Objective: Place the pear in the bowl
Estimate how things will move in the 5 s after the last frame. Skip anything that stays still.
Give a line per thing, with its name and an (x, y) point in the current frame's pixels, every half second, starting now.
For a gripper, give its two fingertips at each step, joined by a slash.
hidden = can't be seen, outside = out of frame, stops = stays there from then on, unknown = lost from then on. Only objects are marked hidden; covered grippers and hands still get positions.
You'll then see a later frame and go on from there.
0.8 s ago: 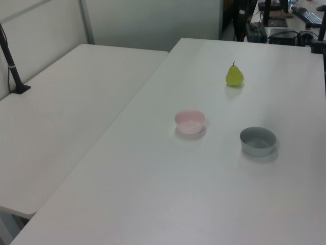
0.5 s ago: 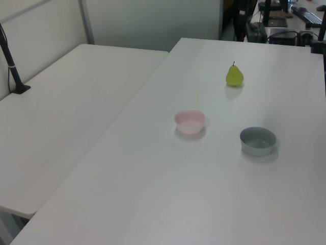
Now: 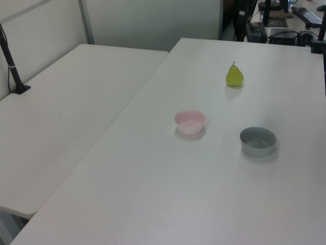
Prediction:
green pear: (234, 77) (234, 77) (234, 77) (234, 77) (234, 77) (234, 77) (234, 77) (236, 72) (243, 56) (251, 37) (252, 28)
gripper: (247, 17)/(241, 22) (250, 17)/(247, 23) (255, 14)/(258, 21) (250, 20)/(250, 28) (239, 49)/(238, 58) (238, 64)/(236, 73) (236, 72)/(234, 81) (236, 73)/(234, 81) (244, 53)/(243, 60) (252, 36)/(252, 42) (254, 28)/(251, 34)

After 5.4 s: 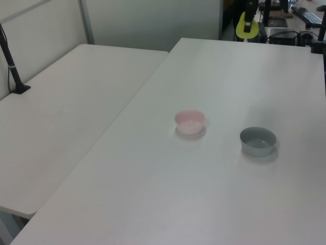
green pear: (247, 27) (227, 45) (198, 80) (188, 102) (187, 111) (188, 116) (189, 119) stops
gripper: (249, 26)/(247, 32) (229, 43)/(228, 49) (198, 81)/(196, 89) (189, 100)/(186, 109) (189, 111)/(187, 120) (190, 112)/(187, 123) (189, 105)/(185, 117) (201, 84)/(197, 96) (231, 51)/(226, 59) (249, 23)/(244, 30) (252, 16)/(249, 23)

